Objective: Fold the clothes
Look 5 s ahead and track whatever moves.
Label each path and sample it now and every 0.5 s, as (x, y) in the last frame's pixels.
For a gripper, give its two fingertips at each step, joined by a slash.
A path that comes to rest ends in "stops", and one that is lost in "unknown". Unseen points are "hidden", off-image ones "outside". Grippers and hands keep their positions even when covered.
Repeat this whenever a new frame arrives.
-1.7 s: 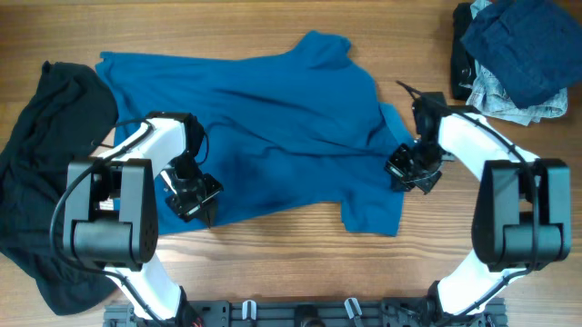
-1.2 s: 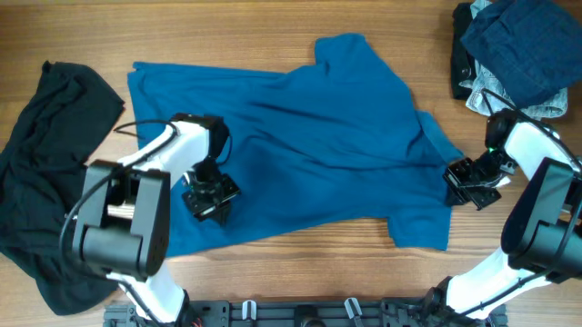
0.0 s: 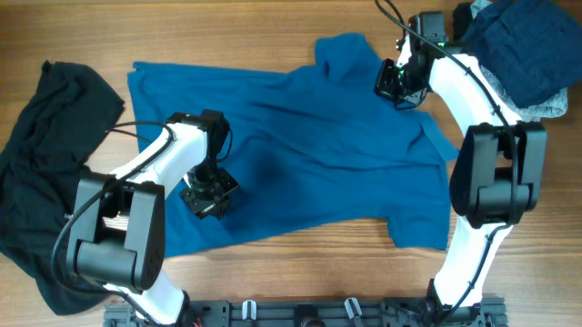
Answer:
robot's left gripper: (219, 217)/(220, 217) (311, 161)/(311, 161) (329, 175)/(329, 175) (318, 202)/(318, 202) (299, 237)/(299, 237) (269, 196)/(284, 190) (209, 105)/(227, 93) (220, 97)/(225, 94) (191, 98)/(193, 96) (166, 89)/(169, 87) (167, 95)/(173, 91)
robot's right gripper: (378, 93)/(379, 93) (378, 89)/(379, 89) (366, 97)/(366, 97) (361, 80)/(362, 80) (379, 67)/(379, 67) (406, 16)/(432, 27) (384, 117)/(386, 117) (389, 201)/(389, 202) (387, 221)/(387, 221) (406, 238)/(406, 239) (415, 176)/(415, 176)

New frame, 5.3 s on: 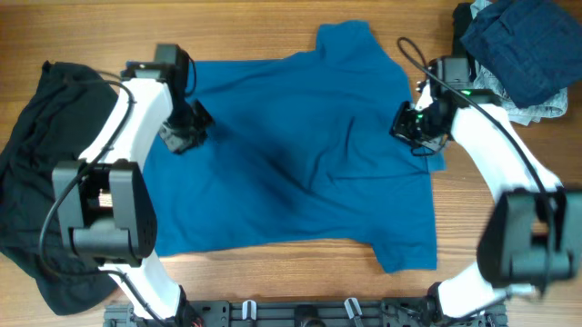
robot's left gripper: (200, 144)/(200, 144) (210, 174)/(211, 174) (186, 178)/(189, 174) (166, 193)/(203, 164) (154, 242)/(181, 204) (140, 265)/(161, 223) (146, 266)/(165, 225) (150, 257)/(165, 220) (160, 241)/(165, 226) (162, 238)/(164, 230) (164, 238)/(164, 237)
robot's right gripper: (395, 135)/(395, 135) (418, 130)/(419, 130) (438, 129)/(439, 129) (432, 114)/(467, 136) (348, 188)/(393, 195) (332, 261)/(371, 266) (330, 261)/(369, 265) (338, 240)/(375, 245) (348, 232)/(388, 241) (362, 251)/(389, 259) (375, 259)/(375, 259)

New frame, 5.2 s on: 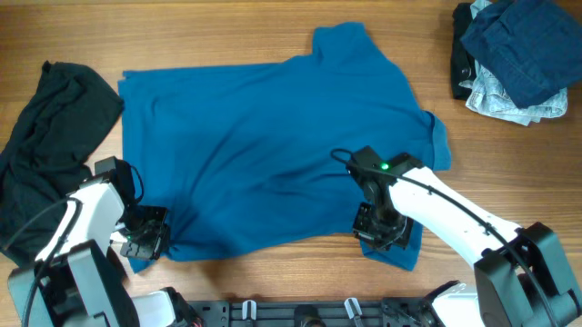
blue polo shirt: (282, 152) (279, 138) (277, 129) (277, 127) (277, 127) (277, 127) (277, 127) (278, 127) (280, 124) stops
robot's left gripper: (165, 247)/(165, 247) (149, 231)/(149, 229) (147, 179)/(147, 178) (139, 173)/(144, 159) (136, 202)/(158, 165) (135, 215)/(147, 176) (147, 209)/(151, 178) (148, 190)/(148, 190) (135, 155)/(135, 155) (132, 146)/(133, 139) (116, 155)/(128, 115)
robot's right gripper: (375, 248)/(375, 248) (396, 186)/(396, 186) (392, 149)/(392, 149) (393, 139)/(393, 140) (393, 142)/(393, 142) (393, 145)/(394, 145) (394, 146)/(394, 147) (393, 135)/(393, 135) (389, 133)/(389, 133) (384, 131)/(394, 134) (384, 98)/(419, 109)

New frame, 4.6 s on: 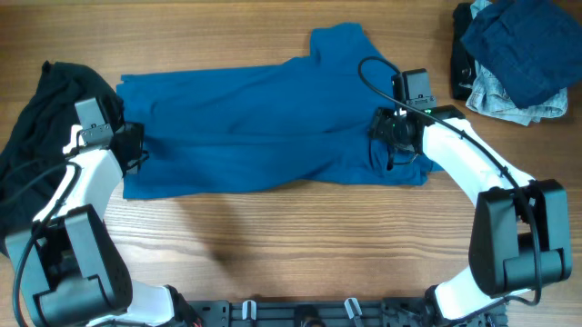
robot's left gripper: (128, 153)/(131, 130) (123, 150)/(136, 115) (194, 160)/(211, 140) (192, 162)/(212, 138) (192, 165)/(213, 140) (191, 165)/(213, 140) (206, 149)/(217, 140) (209, 177)/(209, 177) (178, 174)/(178, 174) (154, 137)/(182, 109) (160, 83)/(189, 53)
robot's right gripper: (375, 127)/(404, 138) (382, 108)/(407, 115) (395, 164)/(415, 175) (387, 170)/(398, 177) (400, 135)/(401, 136) (393, 116)/(413, 130) (392, 107)/(402, 111) (377, 153)/(381, 154) (399, 151)/(401, 152) (398, 76)/(435, 93) outside/(401, 6)

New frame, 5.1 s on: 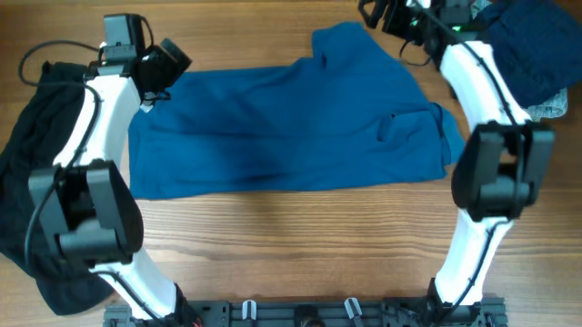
blue polo shirt: (291, 123) (291, 123) (291, 123) (291, 123) (291, 123) (291, 123) (293, 128) (295, 134) (298, 141) (299, 145) (300, 149)
robot's left gripper: (154, 90)/(183, 60) (144, 105)/(171, 75) (140, 113)/(168, 84) (141, 113)/(166, 86) (113, 116)/(134, 86) (136, 87)/(156, 64) (148, 87)/(148, 87) (147, 112)/(147, 112) (128, 129)/(128, 129) (128, 126)/(128, 126) (133, 141)/(133, 141)
robot's right gripper: (360, 9)/(391, 19) (351, 39)/(381, 42) (335, 47)/(362, 37) (355, 45)/(355, 45) (357, 63)/(357, 63) (358, 66)/(358, 66) (363, 52)/(364, 52) (384, 63)/(384, 63) (408, 85)/(408, 86) (413, 93)/(413, 93) (430, 98)/(430, 98)

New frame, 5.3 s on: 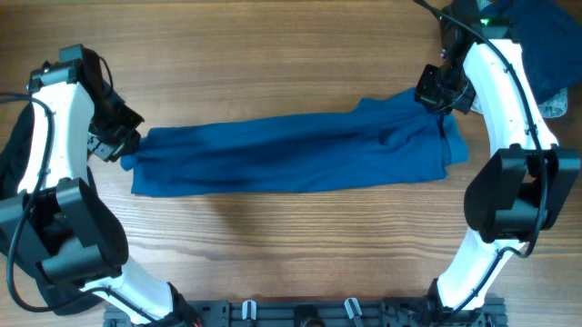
blue polo shirt: (300, 152) (301, 152) (302, 152) (302, 152) (302, 152) (302, 152) (302, 152) (302, 152) (302, 152) (292, 154) (275, 155)
robot's left gripper: (132, 151)/(134, 149) (123, 155)/(138, 140) (164, 139)/(186, 123) (164, 142)/(187, 126) (162, 146)/(188, 130) (136, 152)/(171, 124) (116, 175)/(140, 142) (129, 175)/(153, 147) (167, 166)/(167, 165) (96, 169)/(97, 169) (152, 156)/(153, 155)
robot's right gripper: (432, 111)/(432, 111) (411, 87)/(439, 97) (386, 100)/(409, 106) (408, 139)/(409, 139) (440, 149)/(442, 149) (408, 123)/(451, 137) (387, 117)/(428, 128) (378, 116)/(419, 125) stops

